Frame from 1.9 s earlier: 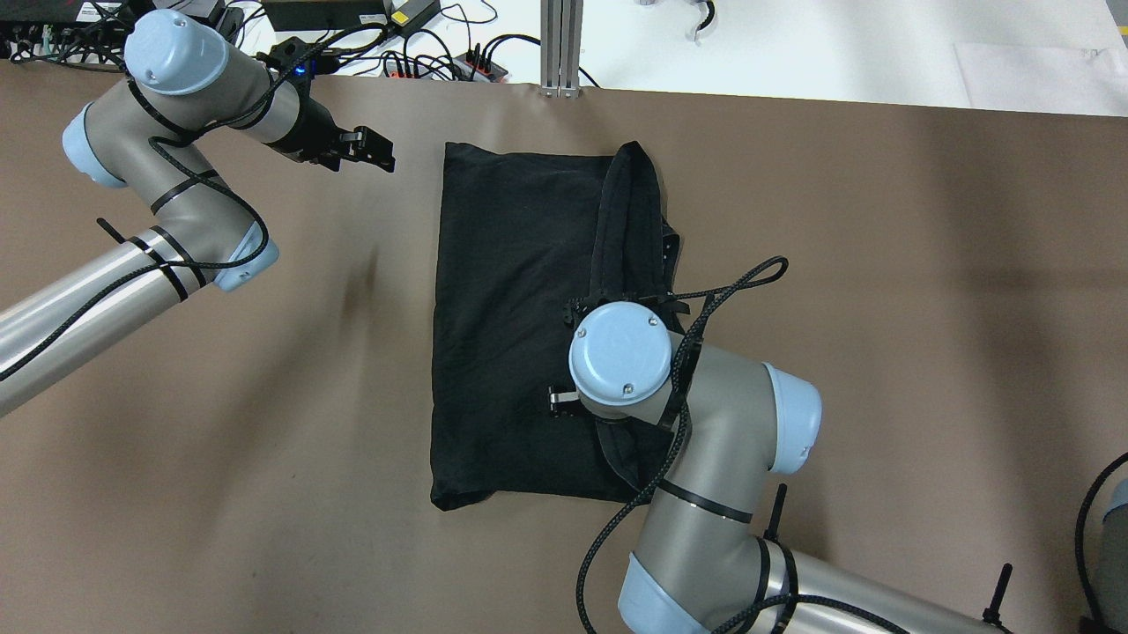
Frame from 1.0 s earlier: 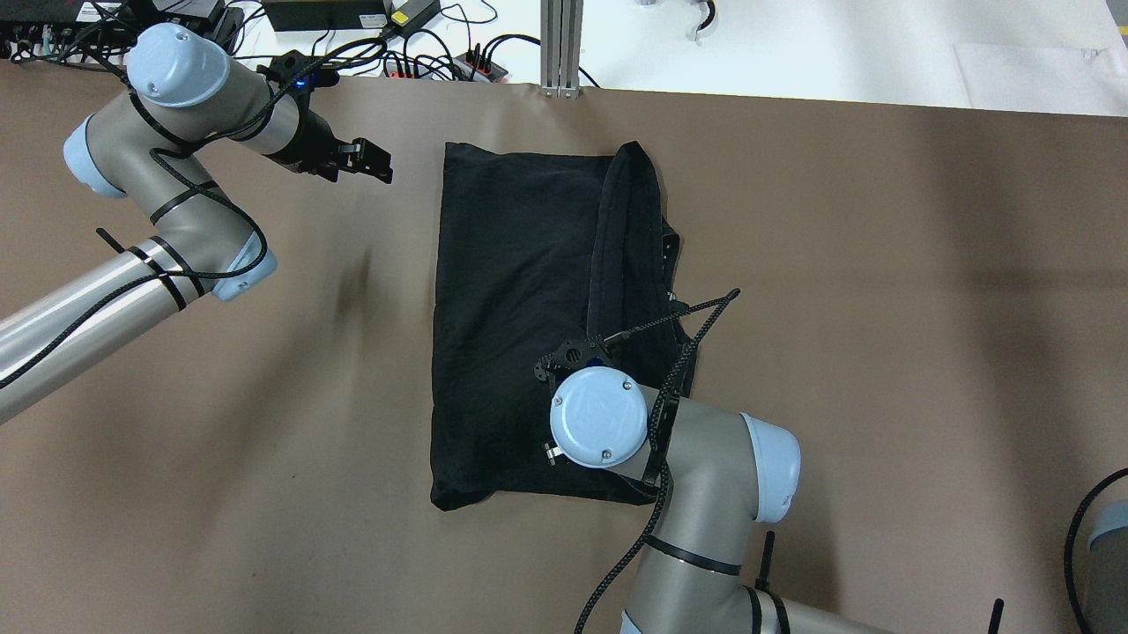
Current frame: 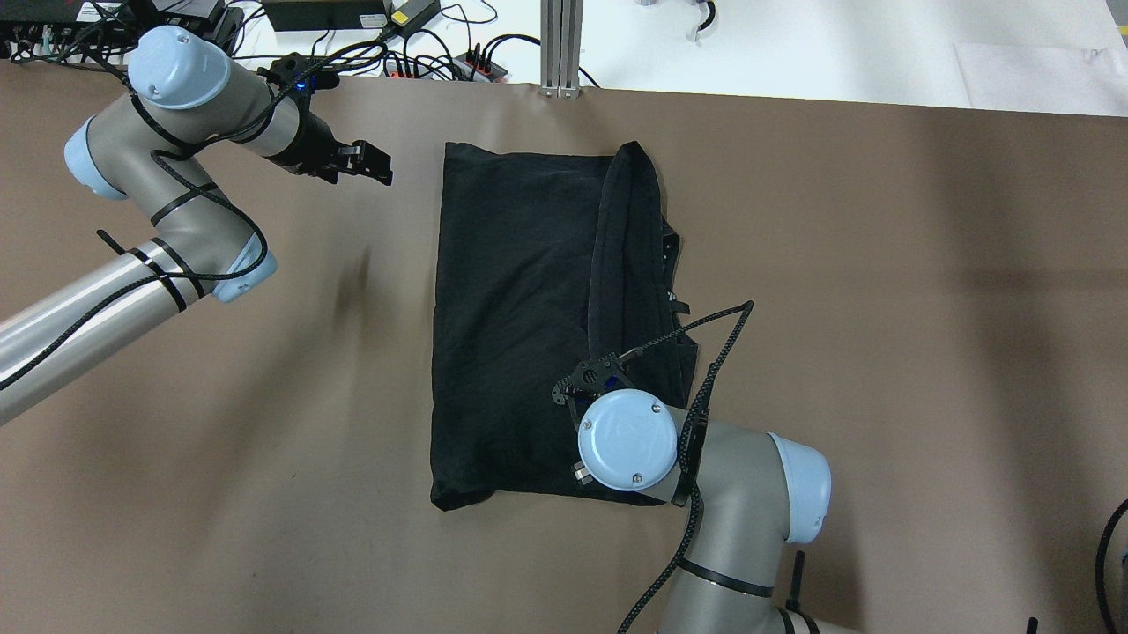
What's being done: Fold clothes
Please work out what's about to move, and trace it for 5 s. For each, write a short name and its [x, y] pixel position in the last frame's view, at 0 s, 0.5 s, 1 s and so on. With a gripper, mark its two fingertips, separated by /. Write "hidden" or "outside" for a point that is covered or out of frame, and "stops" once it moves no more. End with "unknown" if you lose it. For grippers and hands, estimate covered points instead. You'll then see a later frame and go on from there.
black garment: [553, 328] [554, 328] [557, 328] [570, 343] stops
robot's right gripper: [618, 460]/[634, 452] [632, 457]/[633, 457] [690, 474]/[690, 473] [692, 476]/[717, 464] [657, 415]/[715, 393] [652, 396]/[690, 381] [661, 391]/[675, 385] [671, 386]/[679, 384] [709, 401]/[722, 395] [671, 390]/[698, 381] [647, 394]/[669, 388]

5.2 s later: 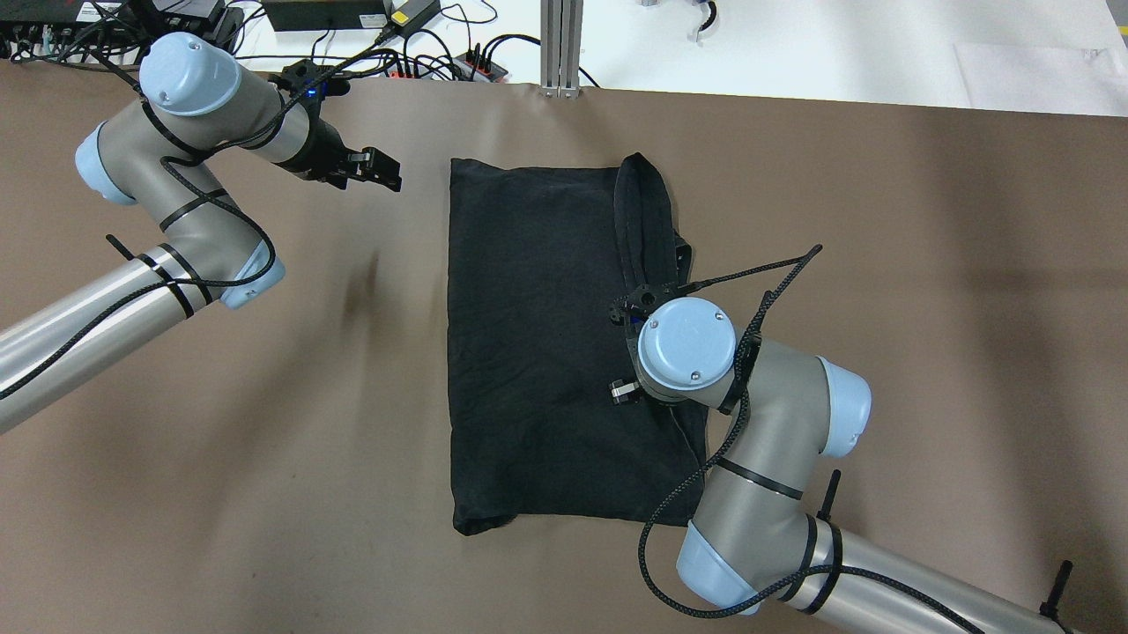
black garment: [571, 345] [571, 345] [572, 346] [585, 355] [597, 364] [601, 366] [601, 366] [605, 368] [613, 370] [620, 373] [622, 373]
robot's right gripper: [651, 395]/[666, 390] [661, 391]/[668, 388] [690, 400]/[690, 400] [722, 419]/[726, 417] [668, 376]/[717, 363] [661, 367]/[714, 353] [684, 356]/[697, 352] [718, 348]/[718, 348] [720, 354]/[744, 347] [676, 302]/[733, 289] [680, 285]/[735, 273]

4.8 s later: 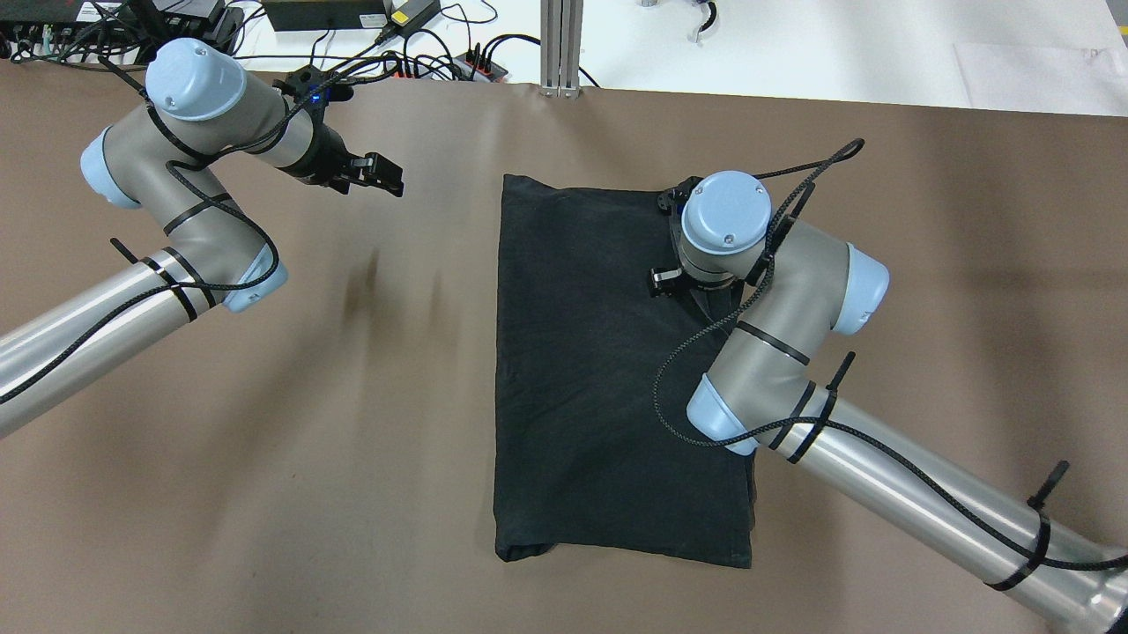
black garment: [622, 373] [622, 373] [622, 373] [622, 373] [622, 373] [622, 373] [622, 373] [608, 376] [557, 380] [519, 376] [513, 375]
robot's left gripper: [351, 189]/[401, 192] [352, 189]/[401, 191] [352, 189]/[401, 191] [357, 188]/[407, 190] [423, 259]/[474, 252] [469, 335]/[519, 326] [499, 354]/[519, 350] [492, 359]/[493, 358] [448, 356]/[449, 355] [405, 337]/[406, 337] [374, 340]/[405, 337]
robot's right gripper: [674, 286]/[730, 274] [687, 281]/[742, 269] [756, 250]/[812, 238] [764, 243]/[820, 232] [743, 234]/[801, 226] [743, 235]/[800, 226] [745, 237]/[802, 228] [744, 240]/[801, 231] [742, 242]/[799, 233] [740, 245]/[797, 236] [697, 260]/[756, 260]

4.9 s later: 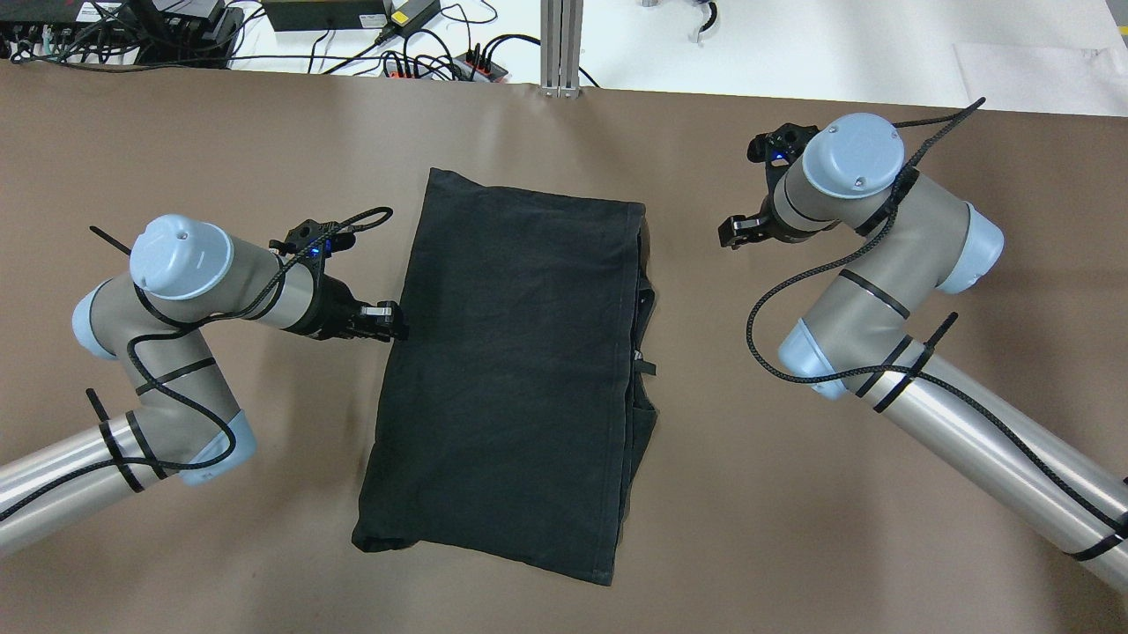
robot's left gripper: [384, 338]/[408, 335] [334, 358]/[384, 343] [327, 452]/[377, 426] [347, 539]/[394, 506] [350, 542]/[394, 509] [356, 537]/[397, 504] [395, 520]/[405, 512] stops
robot's right gripper: [713, 249]/[771, 245] [643, 322]/[700, 344] [599, 387]/[646, 431] [597, 395]/[641, 442] [601, 395]/[646, 442] [604, 395]/[648, 442] [606, 397]/[650, 444] [607, 426]/[651, 468] [605, 461]/[650, 499] [601, 463]/[641, 499] [598, 467]/[624, 492]

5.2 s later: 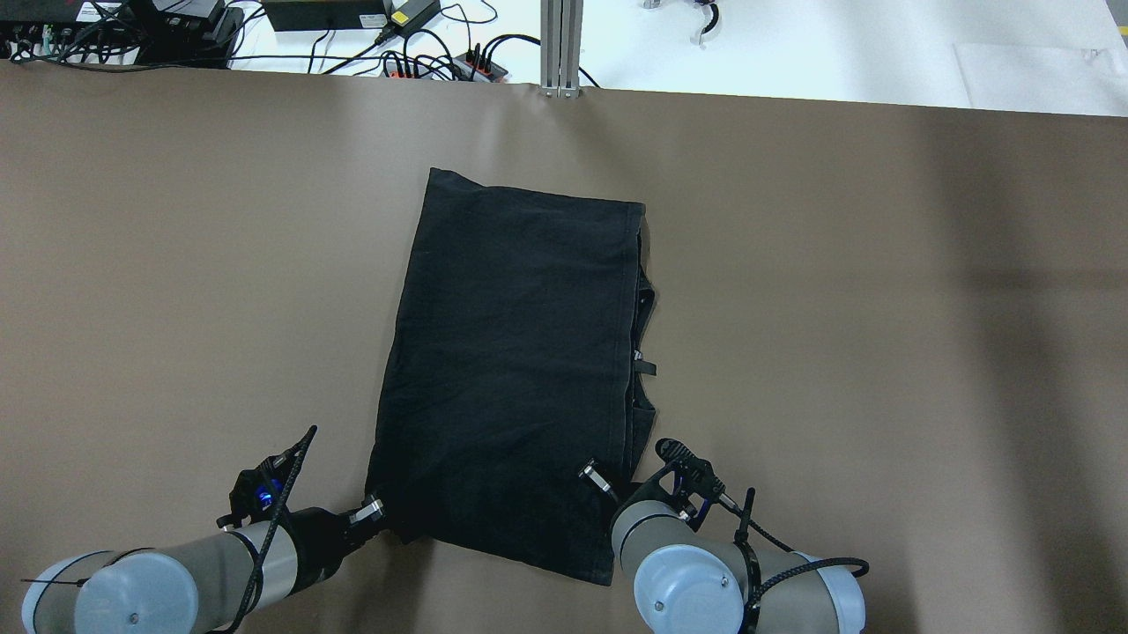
black garment: [513, 375] [514, 374] [515, 375] [517, 395] [534, 413] [532, 359] [530, 342] stops
robot's left gripper: [400, 513]/[402, 511] [400, 511]/[402, 509] [403, 508]/[405, 507] [410, 514]/[412, 513] [394, 498]/[397, 496] [416, 336]/[419, 335] [446, 253]/[448, 251] [454, 228]/[460, 225] [440, 199]/[483, 178] [422, 204]/[480, 176] [417, 212]/[474, 186]
robot's right gripper: [597, 471]/[622, 495] [602, 476]/[620, 492] [606, 480]/[609, 482] [613, 508]/[616, 510] [637, 506]/[640, 508] [643, 388]/[646, 390] [641, 337]/[644, 339] [648, 284]/[660, 291] [614, 259]/[666, 292] [565, 341]/[593, 361] [542, 376]/[543, 377]

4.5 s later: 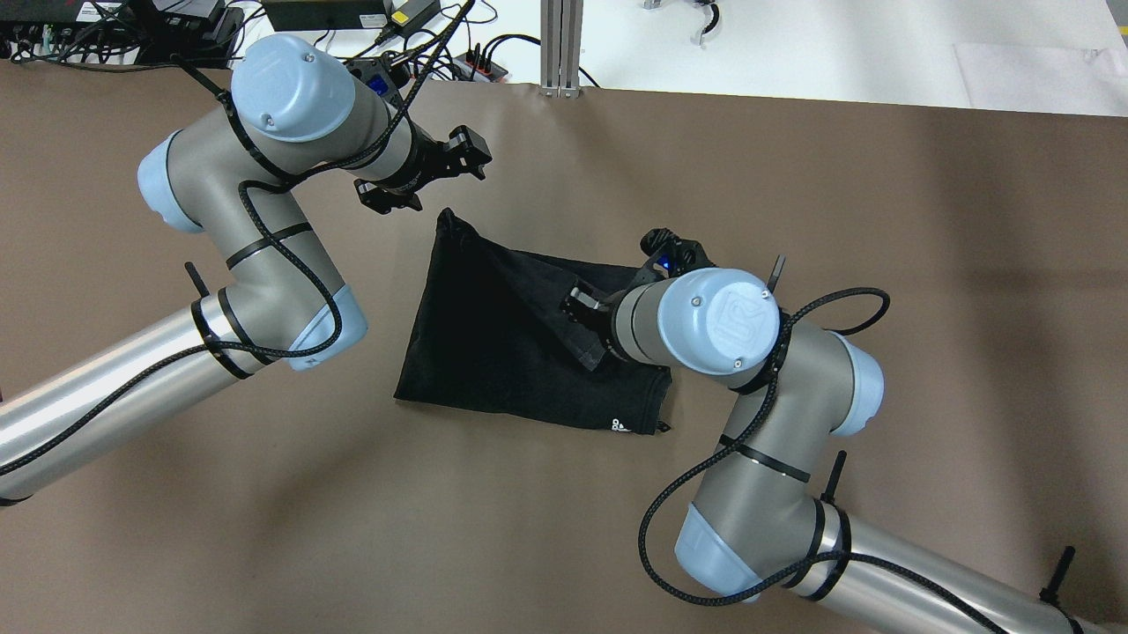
black garment: [529, 335] [529, 334] [529, 333] [529, 333] [534, 325] [535, 324] [536, 324] [533, 321] [512, 281] [508, 272] [506, 266]
robot's left gripper: [422, 205]/[479, 177] [416, 212]/[473, 186] [414, 213]/[471, 187] [413, 213]/[470, 187] [414, 213]/[470, 187] [422, 233]/[479, 209] [459, 261]/[495, 248] [497, 240]/[497, 240] [459, 180]/[460, 179] [438, 153]/[466, 140] [299, 153]/[354, 140]
robot's right gripper: [563, 346]/[589, 364] [542, 376]/[543, 377] [561, 380]/[561, 380] [595, 323]/[596, 324] [636, 226]/[636, 227] [645, 172]/[650, 176] [629, 171]/[679, 201] [633, 186]/[684, 216] [633, 190]/[684, 218] [672, 218]/[729, 235] [841, 230]/[906, 231]

